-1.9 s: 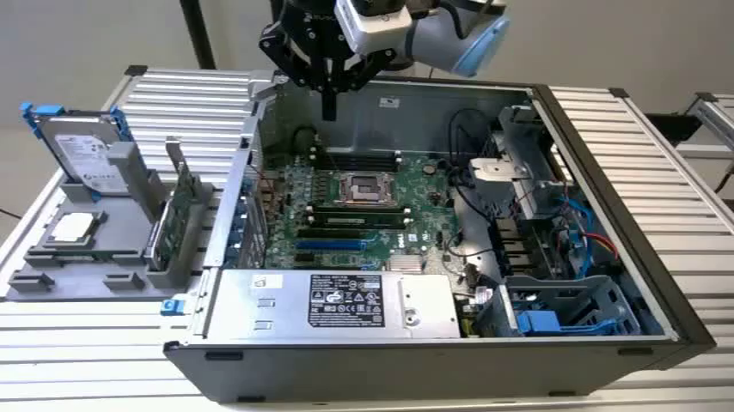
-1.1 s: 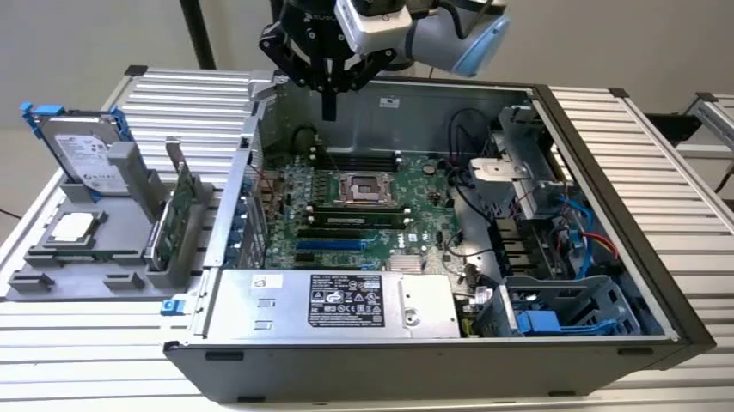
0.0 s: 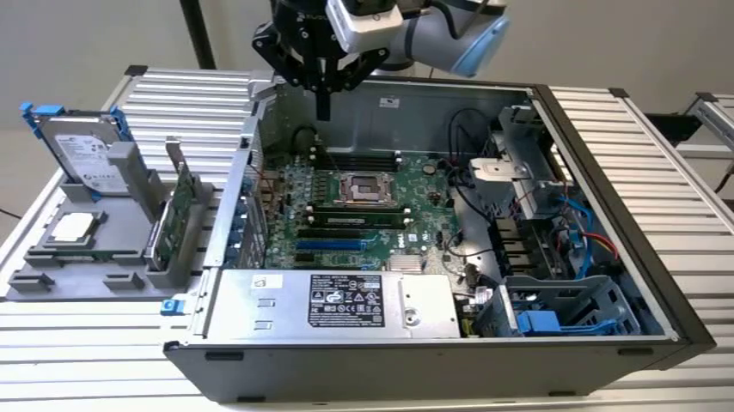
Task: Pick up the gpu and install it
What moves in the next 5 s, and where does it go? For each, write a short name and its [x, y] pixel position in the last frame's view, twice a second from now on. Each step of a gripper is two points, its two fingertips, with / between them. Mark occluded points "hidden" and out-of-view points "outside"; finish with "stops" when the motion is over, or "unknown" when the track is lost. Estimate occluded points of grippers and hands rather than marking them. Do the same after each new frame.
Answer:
gripper: [323, 117]/[323, 117] [317, 117]/[317, 117] [311, 117]/[311, 117] [305, 117]/[305, 117] [300, 117]/[300, 117] [295, 116]/[295, 116] [291, 116]/[291, 116] [286, 116]/[286, 116] [281, 116]/[281, 116] [276, 116]/[276, 116] [271, 116]/[271, 116]

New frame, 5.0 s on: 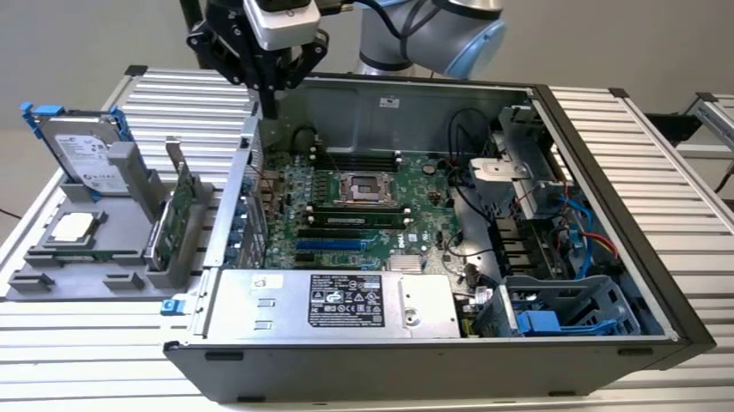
gripper: [271, 116]/[271, 116] [267, 116]/[267, 116] [262, 116]/[262, 116] [257, 116]/[257, 116] [251, 115]/[251, 115] [247, 115]/[247, 115] [242, 115]/[242, 115] [237, 115]/[237, 115] [232, 115]/[232, 115] [227, 115]/[227, 115] [222, 115]/[222, 115]

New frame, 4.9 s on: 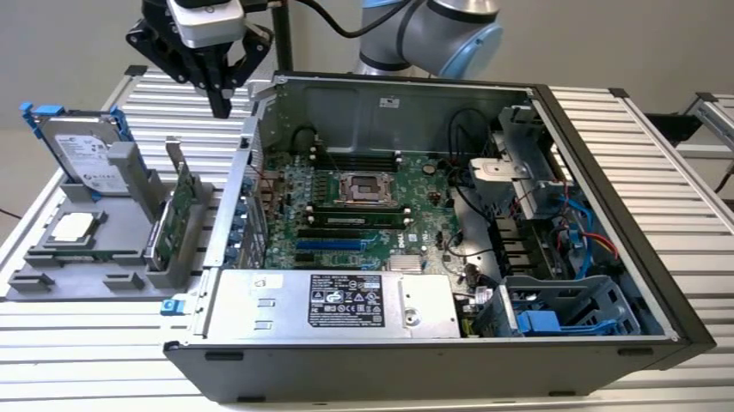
gripper: [223, 115]/[223, 115] [219, 115]/[219, 115] [214, 115]/[214, 115] [209, 114]/[209, 114] [205, 114]/[205, 114] [200, 114]/[200, 114] [195, 114]/[195, 114] [191, 114]/[191, 114] [186, 114]/[186, 114] [182, 114]/[182, 114] [177, 114]/[177, 114]

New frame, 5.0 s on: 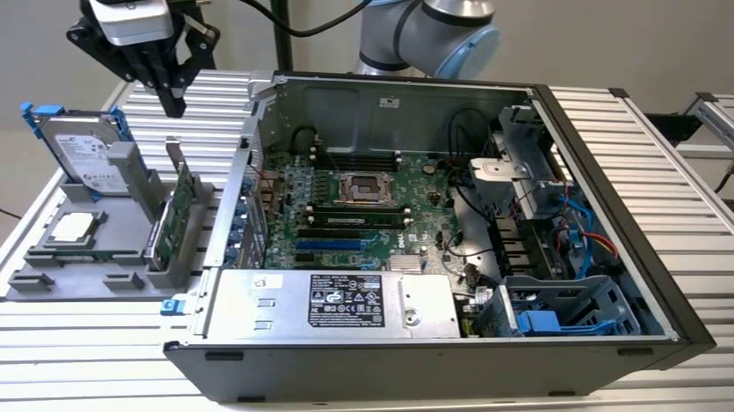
gripper: [177, 114]/[177, 114] [173, 114]/[173, 114] [168, 114]/[168, 114] [163, 114]/[163, 114] [159, 114]/[159, 114] [153, 113]/[153, 113] [148, 113]/[148, 113] [143, 113]/[143, 113] [139, 113]/[139, 113] [134, 113]/[134, 113] [129, 113]/[129, 113]

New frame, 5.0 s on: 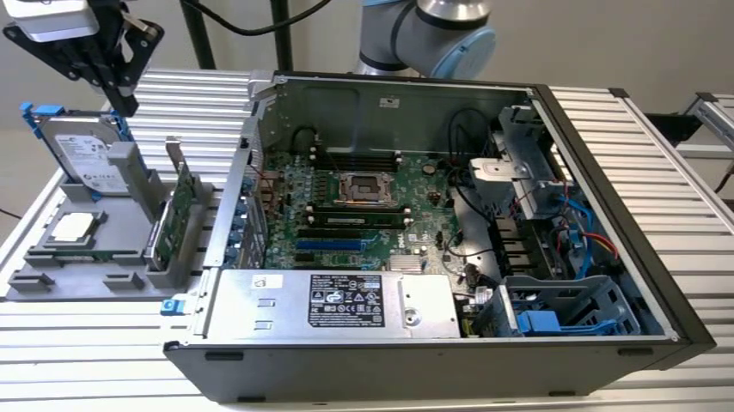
gripper: [129, 113]/[129, 113] [124, 113]/[124, 113] [120, 113]/[120, 113] [115, 112]/[115, 112] [111, 112]/[111, 112] [107, 112]/[107, 112] [102, 112]/[102, 112] [100, 112]/[100, 112] [99, 112]/[99, 112] [99, 112]/[99, 112] [135, 104]/[50, 99]

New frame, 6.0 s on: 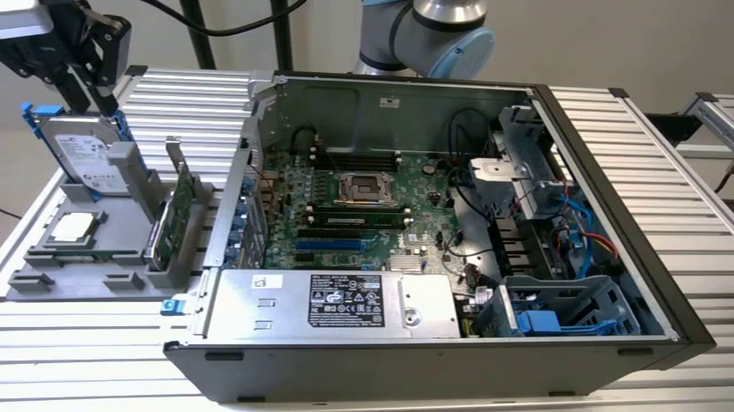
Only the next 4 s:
gripper: [134, 104]/[49, 99] [135, 105]/[50, 99] [141, 105]/[55, 99] [146, 105]/[61, 100] [149, 106]/[64, 100] stops

